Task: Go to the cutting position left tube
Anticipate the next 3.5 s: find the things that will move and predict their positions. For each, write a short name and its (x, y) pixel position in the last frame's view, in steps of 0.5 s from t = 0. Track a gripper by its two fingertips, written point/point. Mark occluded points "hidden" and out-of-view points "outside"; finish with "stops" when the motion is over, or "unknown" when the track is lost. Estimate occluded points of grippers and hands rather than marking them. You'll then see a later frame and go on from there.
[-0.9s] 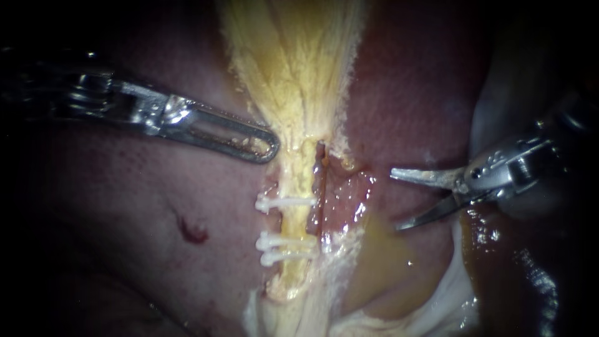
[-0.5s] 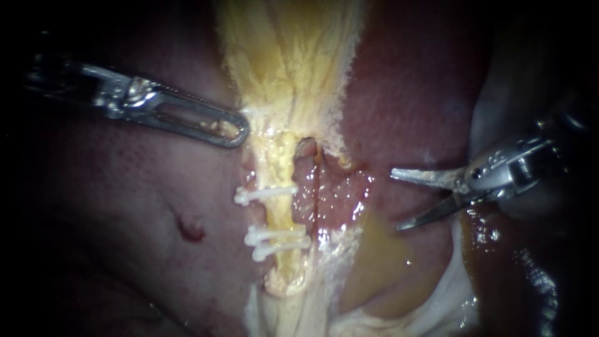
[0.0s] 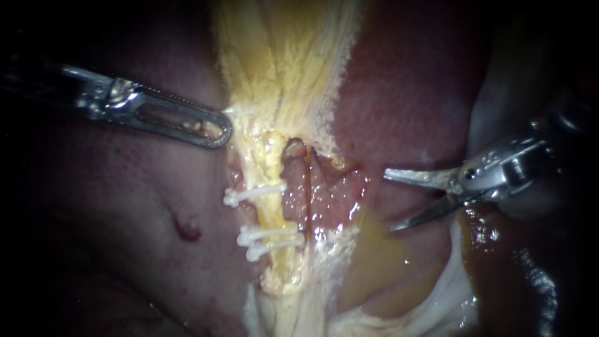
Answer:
left gripper: (230, 128)/(228, 134) (236, 130)/(234, 136) (237, 131)/(235, 137) (237, 131)/(236, 137) (238, 132)/(236, 137) (240, 132)/(238, 138) (244, 131)/(242, 137) (248, 131)/(246, 137)
right gripper: (385, 173)/(389, 229) (314, 192)/(313, 247) (286, 191)/(285, 242) (278, 195)/(279, 245) (270, 198)/(272, 249) (258, 208)/(262, 258) (231, 210)/(239, 257) (217, 209)/(224, 254)

